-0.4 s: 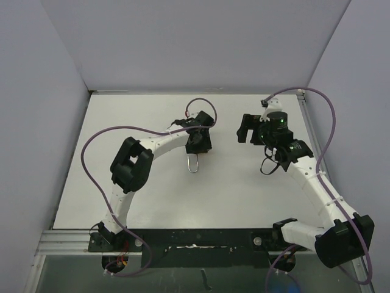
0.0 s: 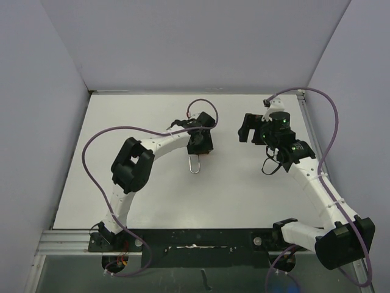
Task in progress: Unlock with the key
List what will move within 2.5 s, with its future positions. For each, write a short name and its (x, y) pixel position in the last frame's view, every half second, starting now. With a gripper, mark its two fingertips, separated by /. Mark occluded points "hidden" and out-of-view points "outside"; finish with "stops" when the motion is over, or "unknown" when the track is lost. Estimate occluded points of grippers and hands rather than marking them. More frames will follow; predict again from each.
robot's left gripper: (197, 153)/(208, 151) (199, 158)/(210, 156) (196, 157)/(216, 154) (163, 129)/(184, 123) (119, 153)/(138, 143) (124, 152)/(141, 140)
robot's right gripper: (239, 131)/(261, 132) (239, 131)/(261, 132) (240, 132)/(262, 133) (242, 136)/(264, 138) (249, 146)/(269, 153) (250, 145)/(270, 155)

